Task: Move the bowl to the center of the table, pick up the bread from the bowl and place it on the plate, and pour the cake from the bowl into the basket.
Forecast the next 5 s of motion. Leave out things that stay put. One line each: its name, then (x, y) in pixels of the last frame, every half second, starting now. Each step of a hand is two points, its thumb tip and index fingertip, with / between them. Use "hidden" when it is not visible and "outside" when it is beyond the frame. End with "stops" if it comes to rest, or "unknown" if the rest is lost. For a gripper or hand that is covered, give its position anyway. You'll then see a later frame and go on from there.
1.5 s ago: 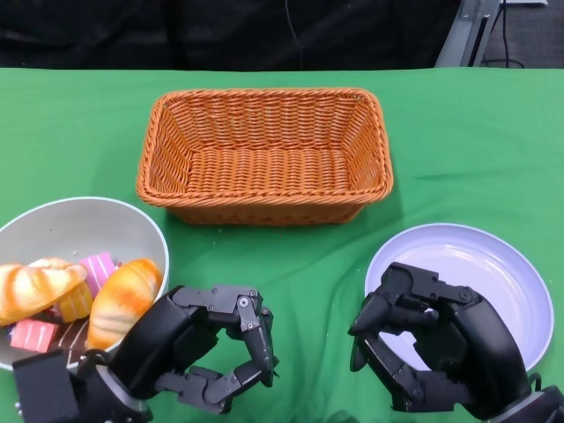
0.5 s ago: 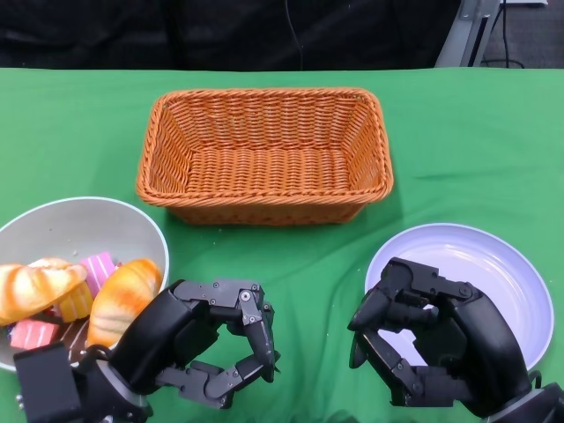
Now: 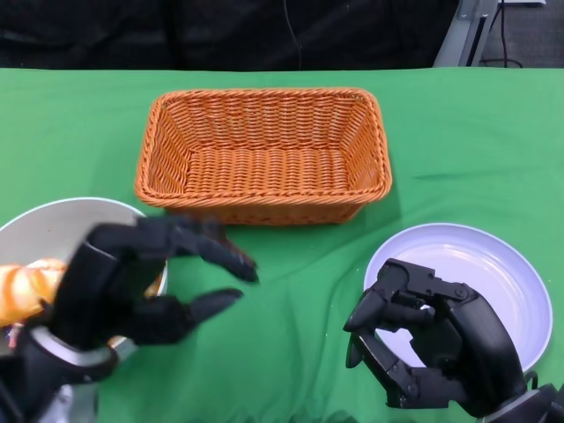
grey bowl: (69, 289) (69, 289) (69, 289) (71, 290) (73, 290) (103, 302) (134, 311) (151, 312) (174, 310) (206, 307) (231, 306)
striped croissant: (31, 291) (31, 291) (31, 291) (33, 292) (35, 293) (66, 306) (97, 316) (114, 317) (135, 316) (166, 315) (192, 316)
oblong bread roll: (123, 307) (123, 307) (123, 307) (125, 307) (128, 308) (164, 321) (199, 330) (216, 330) (237, 328) (270, 325) (296, 320)
magenta striped cake: hidden hidden (99, 277) (101, 277) (104, 278) (135, 289) (166, 297) (181, 297) (200, 297) (226, 296) (247, 295)
yellow striped cake: hidden hidden (67, 299) (69, 300) (71, 301) (104, 312) (136, 322) (152, 323) (172, 321) (202, 319) (224, 317)
salmon pink cake: (29, 336) (29, 336) (29, 336) (32, 337) (35, 338) (68, 352) (103, 363) (121, 363) (143, 362) (176, 360) (204, 359)
chocolate striped cake: hidden hidden (70, 345) (72, 345) (75, 346) (109, 358) (144, 369) (162, 369) (184, 367) (218, 364) (245, 362)
left robot hand: (242, 293)/(257, 280) outside outside outside (16, 192)/(7, 176) (51, 206)/(43, 191) (88, 223)/(75, 205) (102, 225)/(84, 207) (119, 222)/(99, 205) (148, 225)/(128, 209) (173, 232)/(152, 214)
right robot hand: (352, 332)/(344, 329) (352, 333)/(342, 330) (351, 333)/(341, 330) (350, 332)/(340, 329) (349, 330)/(339, 326) (347, 328)/(337, 324) (343, 329)/(334, 325) (341, 331)/(332, 327) stops

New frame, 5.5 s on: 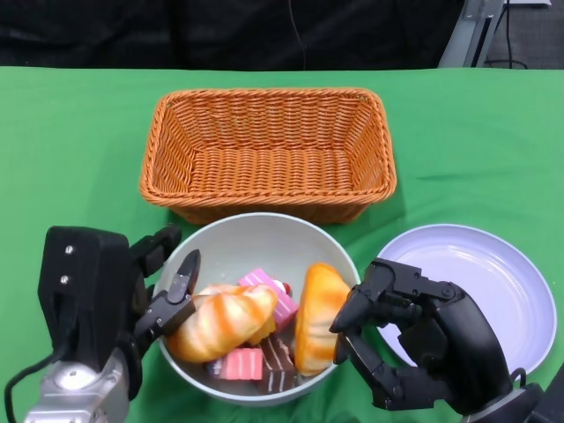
left robot hand: (197, 250)/(179, 231) (190, 229)/(172, 194) (163, 202)/(158, 171) (167, 198)/(182, 191) (163, 203)/(178, 201) (152, 189)/(167, 188) (144, 178)/(156, 174) (142, 172)/(152, 165) (145, 170)/(154, 164) stops
right robot hand: (340, 334)/(330, 330) (342, 333)/(332, 330) (348, 331)/(338, 327) (355, 325)/(338, 307) (332, 319)/(298, 263) (298, 316)/(260, 238) (271, 345)/(232, 263) (258, 356)/(220, 276) (249, 349)/(215, 273) (241, 339)/(211, 269) (240, 341)/(205, 289)

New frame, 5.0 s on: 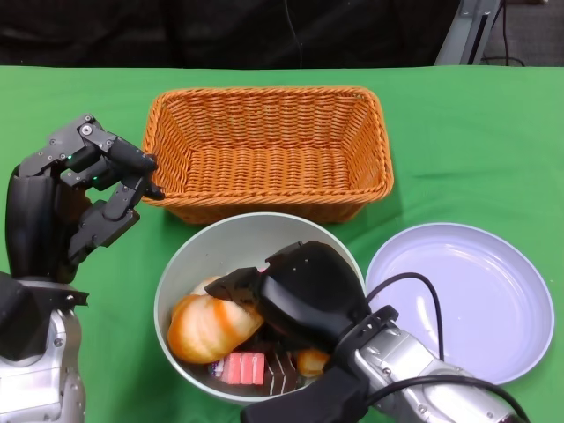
striped croissant: (220, 320) (218, 311) (234, 258) (280, 242) (366, 235) (438, 245) (449, 257) (439, 271) (432, 288) (431, 295) (430, 295)
left robot hand: (147, 172)/(157, 166) (146, 174)/(158, 168) (138, 175)/(152, 169) (133, 176)/(148, 171) (130, 177)/(144, 170) (128, 177)/(142, 171) (127, 179)/(142, 172) (126, 180)/(141, 174) (127, 181)/(142, 175) (130, 182)/(145, 177) (133, 185)/(148, 180)
right robot hand: (240, 341)/(205, 289) (238, 333)/(200, 285) (254, 284)/(219, 233) (305, 275)/(269, 215) (387, 273)/(357, 210) (451, 283)/(430, 225) (458, 293)/(443, 234) (444, 310)/(435, 243) (429, 328)/(425, 240) (410, 330)/(403, 225) (390, 318)/(368, 215)

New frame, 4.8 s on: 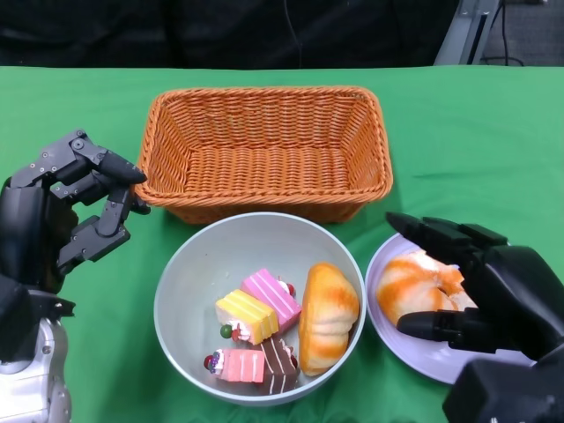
salmon pink cake: (237, 366) (237, 366) (237, 366) (237, 366) (237, 366) (237, 366) (237, 366) (237, 366) (237, 366) (244, 370) (253, 375)
chocolate striped cake: (279, 365) (279, 365) (279, 365) (279, 365) (279, 365) (279, 365) (279, 365) (279, 365) (279, 365) (284, 367) (291, 370)
left robot hand: (131, 184)/(146, 179) (136, 187)/(151, 182) (141, 187)/(156, 182) (145, 182)/(160, 177) (150, 177)/(165, 171) (155, 178)/(170, 172) (159, 177)/(175, 170) (161, 174)/(177, 167) (162, 172)/(179, 166) (164, 171)/(183, 165) (167, 170)/(186, 163)
right robot hand: (397, 324)/(386, 215) (380, 309)/(342, 216) (360, 297)/(307, 217) (364, 319)/(301, 246) (368, 342)/(296, 275) (367, 336)/(295, 272) (365, 329)/(294, 268) (360, 325)/(290, 266) (352, 324)/(284, 268) (351, 326)/(283, 272) (353, 330)/(284, 277)

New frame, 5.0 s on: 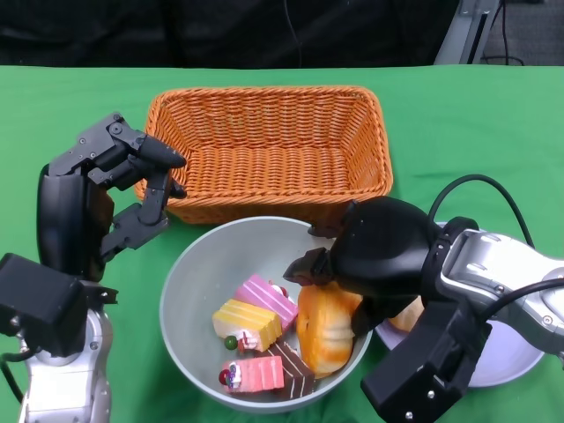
oblong bread roll: (328, 323) (308, 324) (294, 324) (289, 323) (295, 319) (300, 317) (297, 318) (292, 320) (287, 323) (282, 327) (279, 328)
magenta striped cake: (267, 301) (257, 304) (250, 305) stops
yellow striped cake: (247, 325) (240, 329) (235, 331) stops
right robot hand: (353, 330)/(284, 277) (323, 325)/(264, 282) (301, 321)/(251, 287) (292, 318)/(248, 288) (288, 298)/(240, 263) (315, 306)/(250, 255) (328, 332)/(252, 266) (319, 352)/(240, 275) (318, 360)/(233, 283) (309, 368)/(221, 289) (298, 368)/(217, 295)

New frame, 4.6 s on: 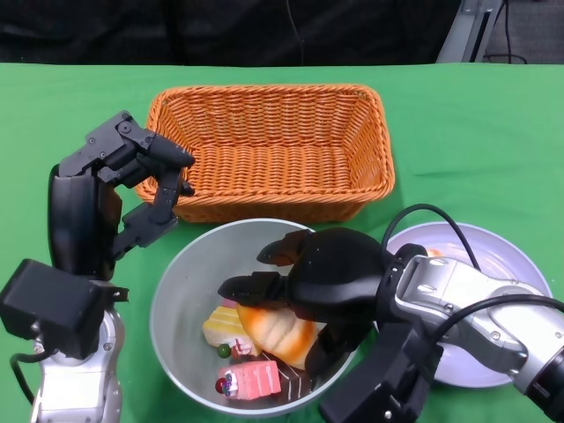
oblong bread roll: (281, 328) (279, 328) (276, 329) (275, 329) (280, 314) (281, 266) (338, 253) (395, 239) (449, 253) (475, 276) (479, 289)
yellow striped cake: (235, 331) (234, 330) (232, 328) (231, 326) (235, 318) stops
salmon pink cake: (249, 380) (246, 378) (243, 375) (241, 373) (241, 364) (247, 368) stops
chocolate striped cake: (290, 372) (287, 371) (285, 370) (283, 368) (281, 357) stops
left robot hand: (177, 168)/(195, 161) (177, 169)/(195, 162) (178, 169)/(196, 162) (178, 169)/(196, 162) (174, 172)/(192, 165) (171, 174)/(189, 168) (164, 174)/(181, 168) (157, 174)/(173, 168) (152, 174)/(167, 168) (147, 173)/(162, 167) (145, 174)/(159, 167)
right robot hand: (308, 369)/(219, 291) (295, 367)/(216, 296) (283, 365)/(214, 302) (272, 363)/(214, 307) (280, 344)/(224, 287) (280, 296)/(225, 232) (333, 281)/(287, 209) (386, 266)/(349, 186) (437, 274)/(406, 199) (461, 295)/(434, 226) (464, 305)/(441, 239)

